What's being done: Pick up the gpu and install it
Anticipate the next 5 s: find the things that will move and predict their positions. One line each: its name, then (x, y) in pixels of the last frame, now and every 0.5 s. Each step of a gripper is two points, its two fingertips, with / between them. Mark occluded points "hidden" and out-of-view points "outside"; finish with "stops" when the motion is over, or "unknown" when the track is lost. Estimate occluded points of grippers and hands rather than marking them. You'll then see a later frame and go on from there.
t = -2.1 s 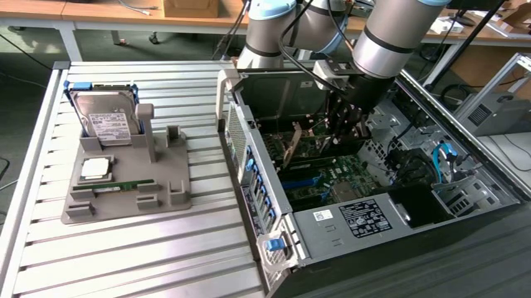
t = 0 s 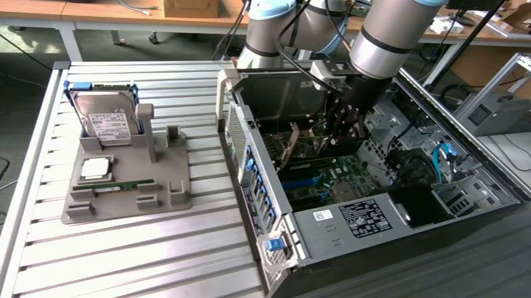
graphics card: (319, 151) (319, 154) (319, 156) (318, 158) (317, 160) (317, 162) (316, 165) (315, 167) (313, 168) stops
gripper: (326, 141)/(329, 148) (324, 141)/(327, 148) (323, 145)/(327, 151) (324, 148)/(328, 155) (324, 149)/(327, 156) (322, 150)/(325, 157) (324, 155)/(327, 163) (321, 157)/(325, 165) (320, 159)/(323, 166) stops

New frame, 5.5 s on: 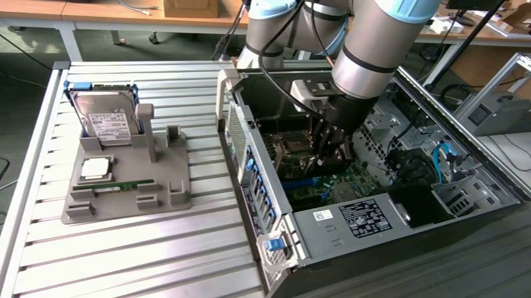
graphics card: (308, 170) (305, 171) (302, 172) (300, 174) stops
gripper: (313, 161)/(317, 168) (310, 162)/(313, 169) (306, 164)/(309, 171) (301, 166)/(304, 173) (300, 167)/(303, 174) (300, 168)/(303, 175) stops

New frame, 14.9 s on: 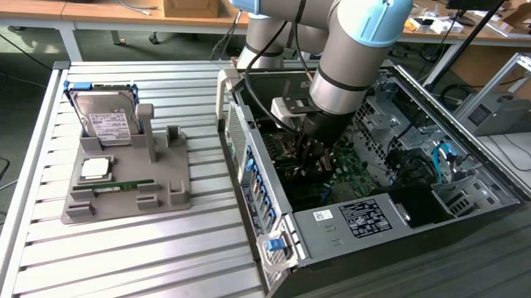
gripper: (297, 172)/(301, 179) (296, 169)/(302, 182) (297, 166)/(304, 181) (299, 158)/(306, 173) (301, 157)/(305, 165) (308, 160)/(309, 161) (317, 161)/(317, 161) (326, 161)/(326, 161) (326, 161)/(326, 161) (326, 161)/(326, 161) (317, 162)/(317, 162)

